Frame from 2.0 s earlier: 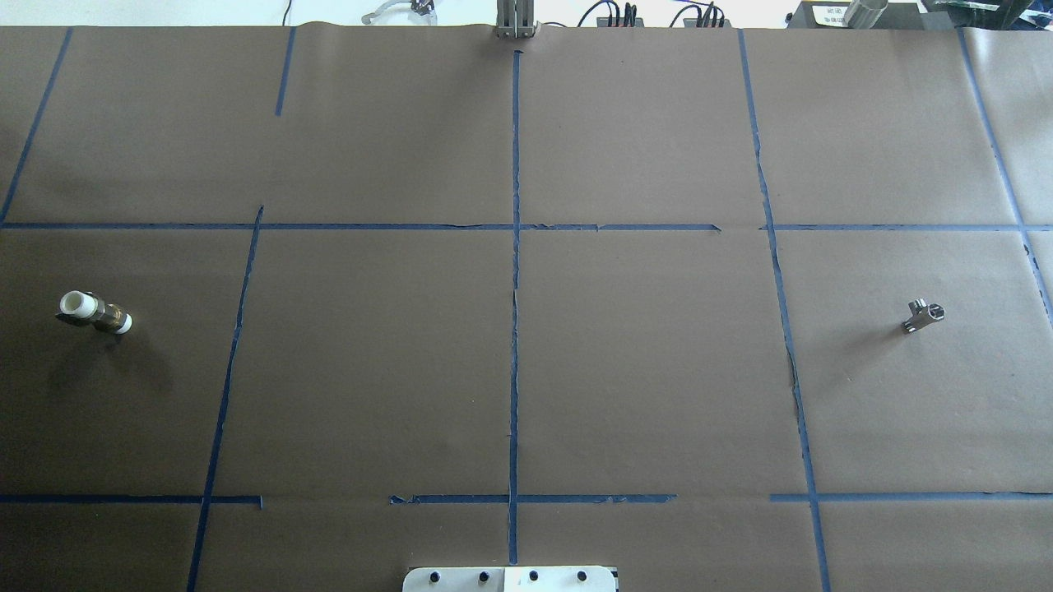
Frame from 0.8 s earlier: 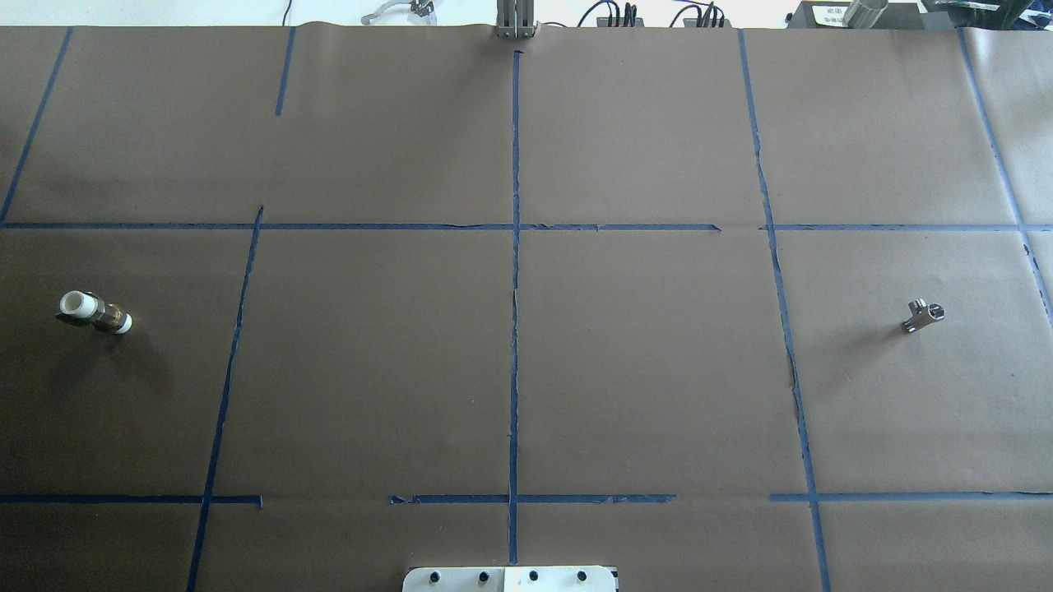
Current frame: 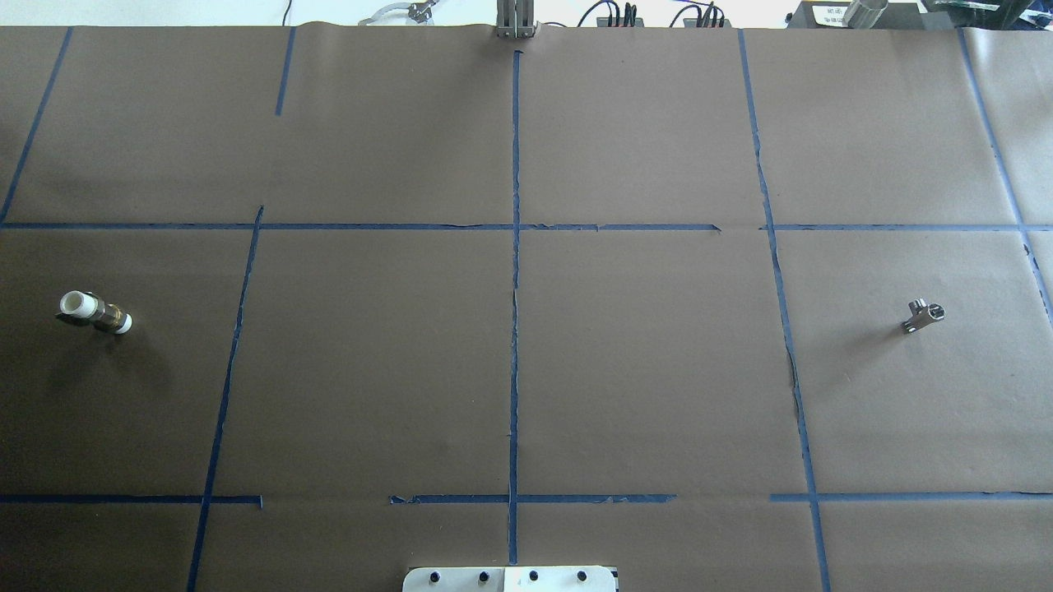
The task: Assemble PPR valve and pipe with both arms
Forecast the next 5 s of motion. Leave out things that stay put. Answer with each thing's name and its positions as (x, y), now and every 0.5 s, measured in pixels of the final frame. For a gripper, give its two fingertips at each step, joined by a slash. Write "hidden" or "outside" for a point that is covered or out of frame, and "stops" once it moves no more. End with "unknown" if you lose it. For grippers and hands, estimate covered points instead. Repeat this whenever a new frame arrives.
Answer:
white and brass PPR valve: (95, 312) (95, 312) (95, 312) (95, 312) (95, 312) (95, 312) (95, 312) (96, 312) (99, 309) (199, 268) (400, 298)
robot's left gripper: outside outside outside/(25, 269) (25, 290)/(88, 294) (40, 304)/(103, 309) (48, 307)/(110, 312) (57, 308)/(105, 312) (54, 304)/(100, 308) (68, 302)/(97, 305) (169, 261)/(192, 259) (380, 289)/(405, 286)

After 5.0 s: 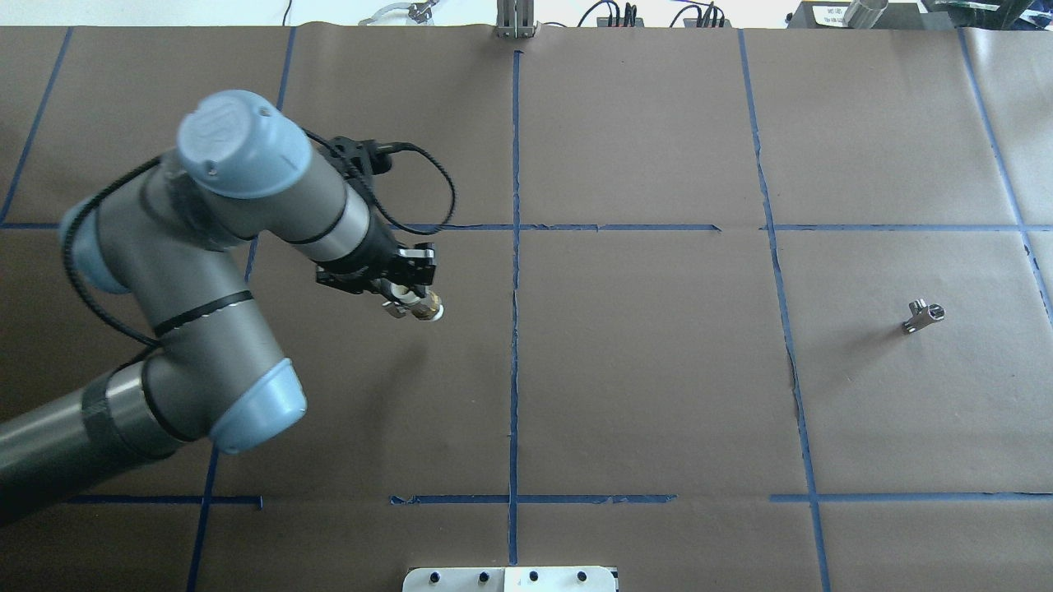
white and brass PPR valve: (415, 301) (489, 316) (516, 320) stops
robot's left gripper: (392, 291)/(417, 288) (494, 304)/(519, 302) (502, 318)/(527, 316) (502, 318)/(527, 317) (489, 317)/(539, 315) (482, 310)/(548, 306) (442, 285)/(511, 278) (417, 284)/(486, 277) (414, 285)/(483, 277) stops
robot's right gripper: outside outside outside outside outside outside (1022, 304)/outside (920, 293)/(976, 290) (901, 309)/(957, 306) (901, 317)/(946, 315) (905, 322)/(932, 320)

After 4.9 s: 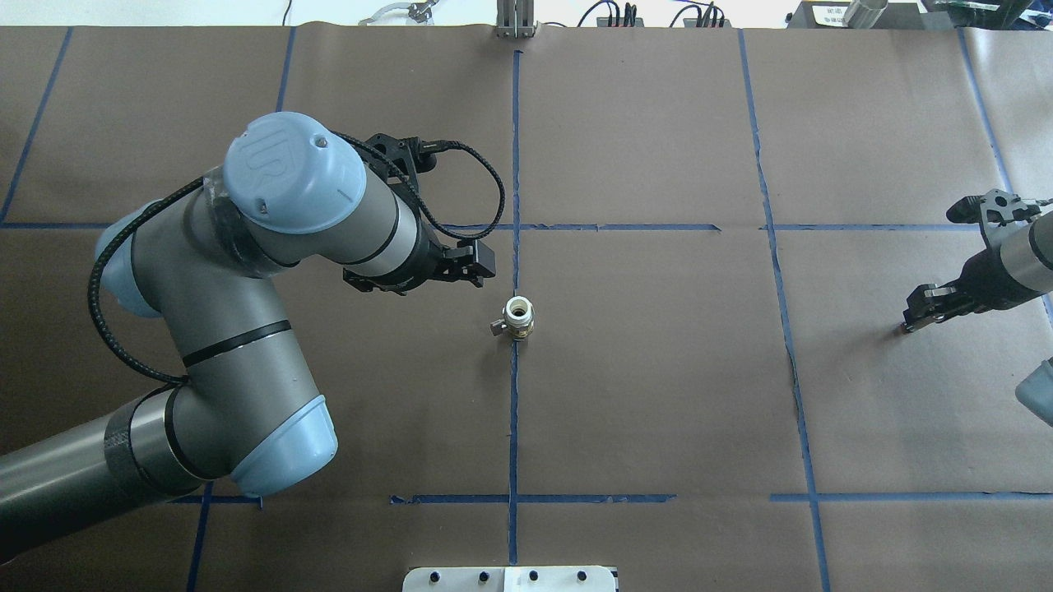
small metal pipe fitting: (923, 316) (919, 316) (877, 297) (722, 288) (573, 289) (554, 293) (535, 298) (522, 301) stops
robot's left gripper: (408, 286)/(478, 279) (407, 287)/(477, 279) (393, 287)/(463, 279) (347, 301)/(416, 294) (326, 309)/(396, 302) stops
robot's right gripper: (905, 321)/(934, 319) (904, 324)/(928, 322) (884, 314)/(902, 313) (719, 276)/(737, 282) (534, 287)/(554, 298) (496, 288)/(515, 299) (505, 295)/(523, 306) (509, 297)/(527, 308) (509, 299)/(529, 311) (498, 294)/(538, 318) (500, 262)/(560, 301)

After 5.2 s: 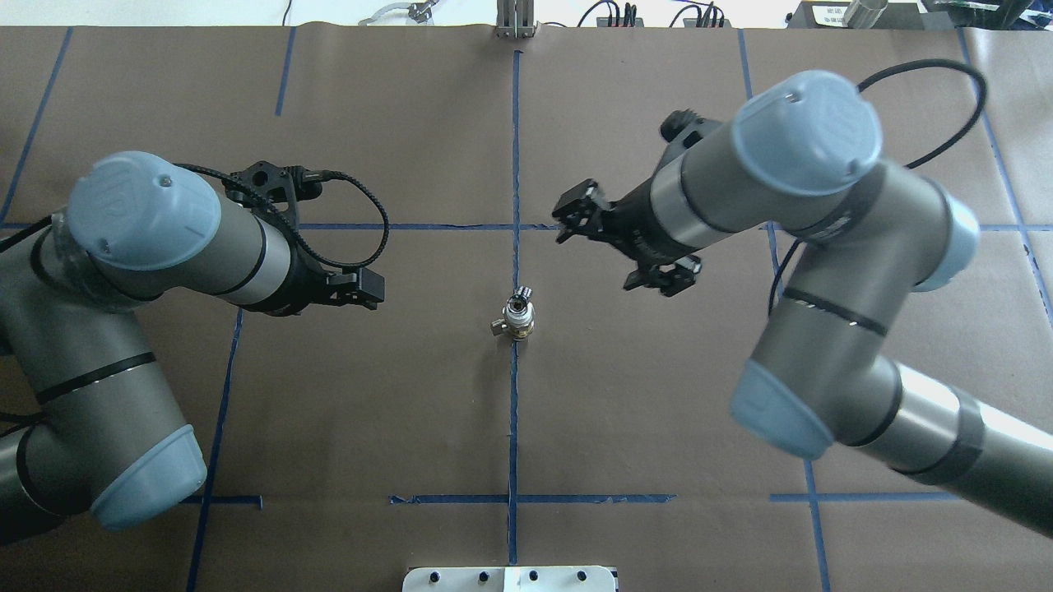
robot's left gripper: (302, 305)/(371, 300) (202, 273)/(270, 282) (16, 210)/(81, 234) outside outside outside outside outside outside outside outside
robot's right gripper: (556, 240)/(617, 283) (802, 205)/(864, 237) outside outside outside outside outside outside outside outside outside

